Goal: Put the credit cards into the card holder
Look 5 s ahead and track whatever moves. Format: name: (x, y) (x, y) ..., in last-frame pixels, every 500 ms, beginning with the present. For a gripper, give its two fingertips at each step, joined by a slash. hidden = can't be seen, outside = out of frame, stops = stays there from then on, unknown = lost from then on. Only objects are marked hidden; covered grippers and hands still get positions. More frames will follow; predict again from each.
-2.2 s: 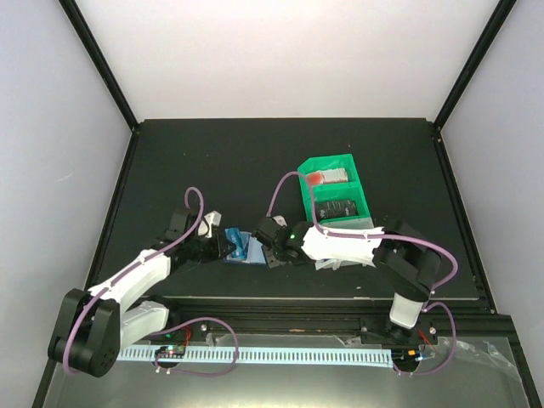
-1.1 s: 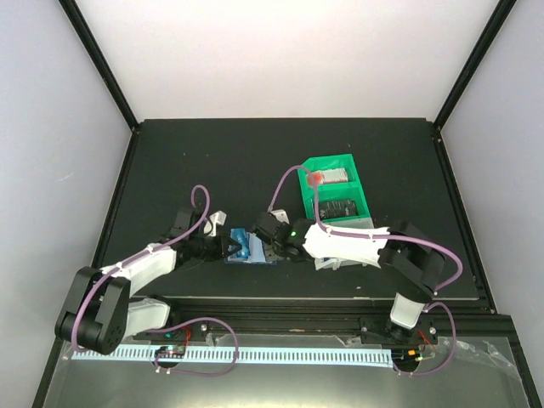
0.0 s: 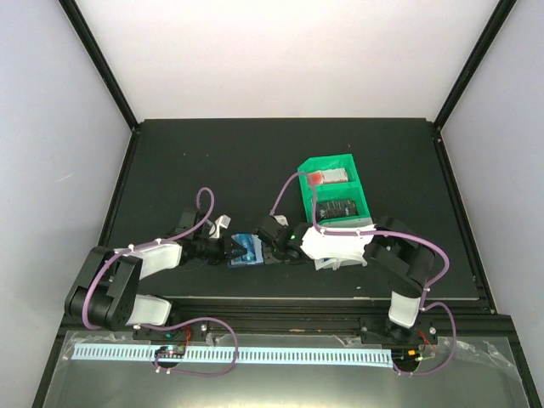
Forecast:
blue credit card: (243, 248) (244, 249) (242, 247) (243, 248) (245, 249) (247, 249) (247, 249) (247, 249) (250, 248) (258, 247) (260, 247)
left gripper: (246, 250)/(246, 252) (248, 252)/(248, 254) (246, 248)/(246, 251) (246, 250)/(246, 253) (249, 250)/(249, 253) (252, 250)/(252, 253) (250, 245)/(252, 250) (250, 243)/(253, 249) (254, 244)/(255, 248) stops

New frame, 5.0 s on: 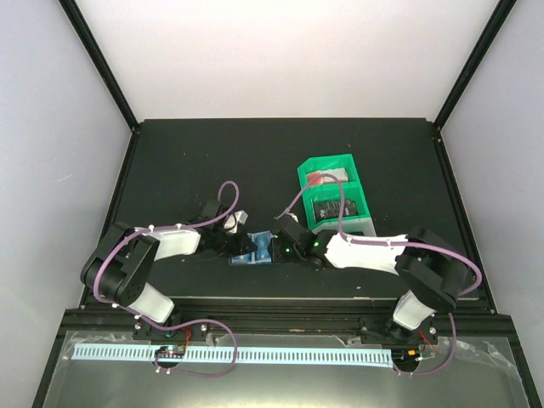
blue credit card: (260, 247) (258, 247) (252, 247) (246, 246) (240, 246) stops
left gripper: (257, 246)/(257, 249) (258, 246)/(258, 249) (250, 242)/(249, 247) (241, 238)/(240, 245) (232, 235)/(231, 243) (224, 227)/(223, 239) (216, 219)/(216, 234) (211, 214)/(210, 231) (212, 215)/(211, 231) stops
right gripper: (271, 241)/(273, 259) (265, 243)/(267, 261) (260, 237)/(262, 253) (255, 231)/(258, 244) (249, 225)/(253, 236) (270, 230)/(273, 243) (292, 236)/(294, 250) (306, 240)/(308, 256) (307, 238)/(309, 254) stops

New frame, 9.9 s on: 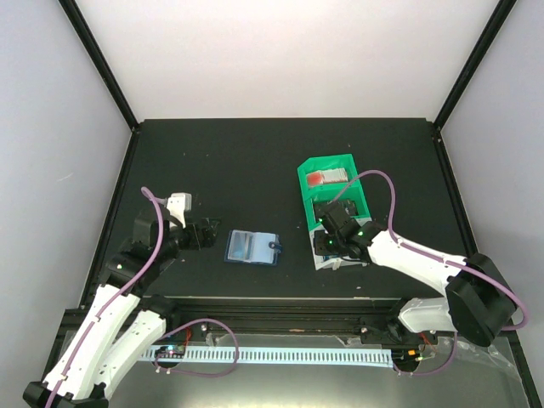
blue card holder: (252, 247) (252, 247) (252, 247) (252, 247) (252, 247) (253, 247) (255, 247) (259, 248) (263, 249) stops
blue credit card: (330, 247) (330, 245) (320, 236) (305, 232) (298, 242) (292, 245) (285, 247) (276, 244) (267, 240) (261, 243) (258, 248)
left gripper: (221, 220)/(217, 233) (221, 220)/(217, 233) (229, 224)/(225, 236) (238, 230)/(233, 242) (238, 233)/(233, 243) (238, 235)/(235, 243) (240, 239)/(238, 244) (242, 242)/(240, 247) (243, 245)/(243, 249) stops
right gripper: (315, 238)/(317, 252) (322, 239)/(323, 248) (316, 232)/(317, 237) (304, 227)/(305, 230) (297, 237)/(298, 241) (290, 240)/(291, 244) (282, 242)/(283, 245) (274, 239)/(275, 242) (266, 235)/(267, 239) (259, 239)/(260, 242) (256, 242)/(257, 246)

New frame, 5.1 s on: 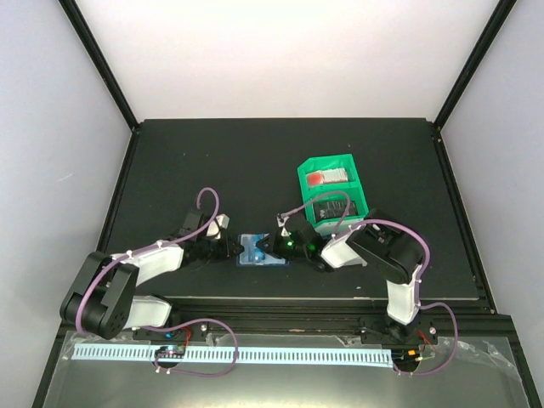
blue card holder: (264, 250) (267, 252) (273, 253) (278, 253) (278, 254) (275, 256) stops
blue credit card: (258, 249) (262, 251) (269, 252) (274, 252) (272, 253) (266, 255) stops
left gripper: (244, 247)/(243, 251) (243, 248)/(242, 251) (244, 248)/(243, 252) (245, 249)/(244, 252) (247, 249)/(247, 253) (251, 250)/(250, 255) (253, 250)/(252, 256) (247, 241)/(246, 251) (242, 235)/(241, 248) (243, 238)/(241, 250) (243, 239)/(241, 250)
right gripper: (256, 243)/(257, 247) (255, 244)/(257, 248) (258, 244)/(260, 251) (261, 242)/(263, 252) (261, 241)/(262, 253) (257, 243)/(258, 256) (254, 244)/(255, 258) (282, 239)/(283, 254) (305, 238)/(306, 252) stops

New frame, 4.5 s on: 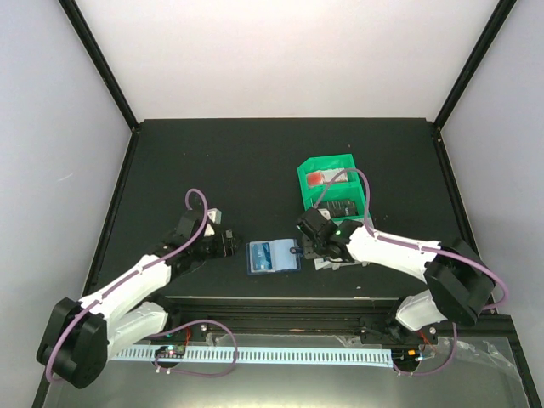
right gripper: (304, 242)/(306, 258) (306, 240)/(307, 256) (307, 240)/(309, 256) (307, 240)/(309, 255) (307, 239)/(309, 254) (309, 232)/(311, 248) (308, 221)/(310, 236) (301, 207)/(303, 222) (295, 200)/(297, 215) stops

